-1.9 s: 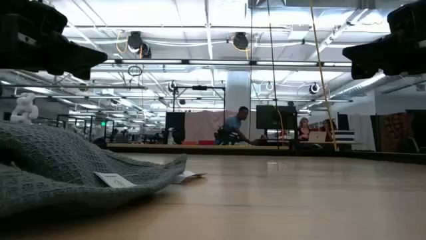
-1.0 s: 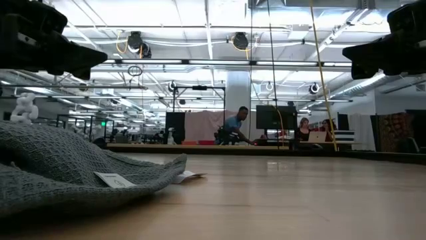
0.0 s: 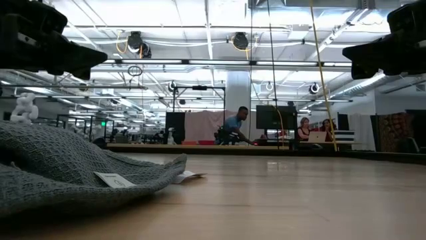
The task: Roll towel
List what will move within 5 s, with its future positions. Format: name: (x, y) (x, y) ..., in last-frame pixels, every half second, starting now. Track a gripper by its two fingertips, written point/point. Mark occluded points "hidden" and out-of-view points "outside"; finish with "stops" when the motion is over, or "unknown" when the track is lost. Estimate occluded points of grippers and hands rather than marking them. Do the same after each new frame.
robot's left gripper: (106, 60)/(104, 59) (106, 60)/(104, 59) (106, 60)/(104, 59) (106, 60)/(104, 59) (106, 59)/(105, 58) (107, 59)/(105, 58) (107, 58)/(106, 57) (111, 53)/(110, 52) outside outside outside
robot's right gripper: (343, 53)/(343, 53) (343, 53)/(343, 53) (343, 53)/(343, 53) (343, 51)/(343, 51) (344, 31)/(344, 31) outside outside outside outside (328, 1)/(328, 1) (322, 21)/(322, 21)

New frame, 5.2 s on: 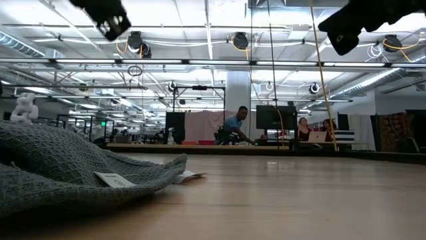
gray waffle-weave towel: (67, 170) (67, 170) (67, 170) (68, 168) (80, 166) (83, 166) (83, 166) (83, 166) (83, 165) (83, 164) (89, 164)
robot's left gripper: (123, 18)/(122, 15) (115, 120)/(106, 109) (94, 147)/(81, 140) (65, 148)/(52, 149) (114, 142)/(113, 142) (166, 73)/(166, 73) (87, 123)/(82, 128) (74, 148)/(74, 149) (92, 133)/(92, 133) (76, 132)/(76, 133) (60, 147)/(60, 147)
robot's right gripper: (318, 29)/(318, 29) (312, 51)/(312, 51) (303, 64)/(303, 64) (289, 66)/(289, 66) (279, 76)/(279, 76) (251, 81)/(251, 81) (248, 95)/(248, 95) (246, 91)/(246, 91) (242, 89)/(242, 89) (192, 98)/(192, 98) (186, 95)/(186, 95)

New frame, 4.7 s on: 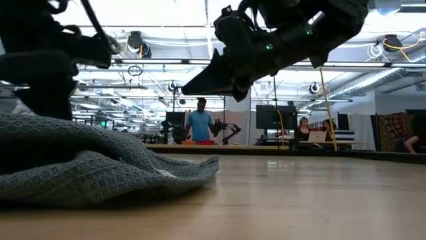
gray waffle-weave towel: (83, 164) (94, 163) (104, 161) (122, 149) (179, 131) (254, 112) (244, 114) (227, 119) (227, 131) (228, 135) (231, 130)
robot's left gripper: (71, 138)/(70, 142) (73, 131)/(73, 131) (132, 49)/(132, 49) (161, 33)/(161, 33) outside outside (182, 4)/(182, 4) (186, 23)/(186, 23) (170, 45)/(170, 45) (194, 45)/(194, 45) (207, 21)/(207, 21)
robot's right gripper: (185, 93)/(185, 93) (186, 95)/(186, 95) (170, 68)/(171, 71) (156, 71)/(166, 79) (189, 71)/(189, 72) outside (272, 67)/(272, 66) (314, 102)/(310, 100) (285, 109)/(284, 104) (265, 102)/(270, 102) (253, 28)/(253, 41)

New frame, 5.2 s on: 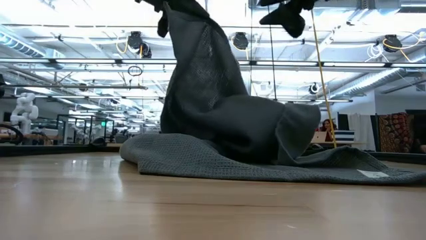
gray waffle-weave towel: (232, 127) (232, 124) (232, 122) (236, 129) (238, 130) (240, 131) (241, 133) (241, 135) (244, 138) stops
robot's left gripper: (209, 13)/(209, 13) outside (208, 5)/(208, 5) (178, 35)/(185, 20) (186, 37)/(195, 24) (202, 71)/(211, 65) (234, 54)/(243, 51) (214, 77)/(224, 88) (200, 92)/(201, 92) (209, 88)/(214, 83) (236, 42)/(248, 37)
robot's right gripper: (260, 6)/(259, 23) (240, 17)/(235, 40) (219, 31)/(219, 35) (221, 40)/(221, 40) (218, 40)/(218, 40) (246, 29)/(246, 29) (244, 29)/(244, 29) (245, 30)/(245, 30) (254, 38)/(254, 38) (245, 46)/(245, 46) (237, 40)/(237, 40)

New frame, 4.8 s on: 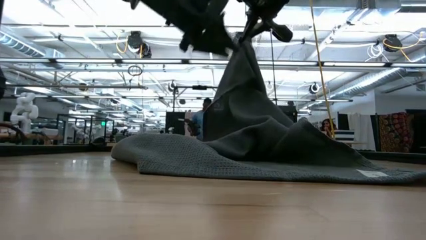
gray waffle-weave towel: (248, 139) (247, 137) (229, 136) (222, 132) (223, 130) (225, 130) (225, 128) stops
robot's left gripper: (229, 51)/(239, 46) (230, 53)/(244, 52) (206, 58)/(218, 62) (204, 49)/(209, 32) (218, 47)/(225, 41) (232, 74)/(238, 84) (225, 81)/(226, 84) (221, 50)/(222, 49) (207, 62)/(216, 58) (220, 66)/(226, 65) (226, 63)/(231, 75)
robot's right gripper: (240, 43)/(240, 43) (236, 38)/(236, 38) (238, 36)/(238, 36) (247, 39)/(247, 39) (245, 39)/(245, 39) (244, 37)/(244, 37) (245, 37)/(245, 37) (244, 34)/(244, 34) (242, 32)/(242, 32) (236, 34)/(236, 34) (235, 33)/(235, 33)

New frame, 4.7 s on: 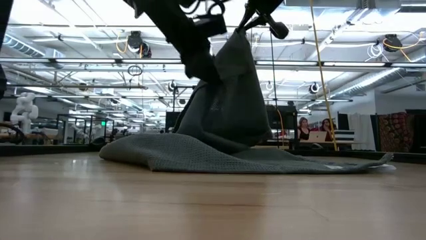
gray waffle-weave towel: (222, 127) (222, 128) (222, 128) (223, 128) (227, 125) (231, 123) (231, 123) (232, 122) (229, 125) (218, 143) (216, 145)
robot's left gripper: (220, 76)/(223, 84) (225, 60)/(231, 70) (219, 77)/(224, 90) (215, 59)/(215, 60) (211, 50)/(211, 50) (222, 35)/(230, 26) (222, 50)/(238, 42) (225, 49)/(230, 47) (217, 37)/(217, 37) (199, 56)/(199, 56) (194, 61)/(194, 60)
robot's right gripper: (236, 34)/(236, 34) (236, 35)/(236, 35) (236, 34)/(236, 34) (240, 39)/(240, 39) (245, 41)/(245, 41) (238, 37)/(238, 37) (234, 32)/(234, 32) (233, 30)/(233, 30) (240, 35)/(240, 36) (250, 66)/(252, 77) (269, 127)/(267, 131)

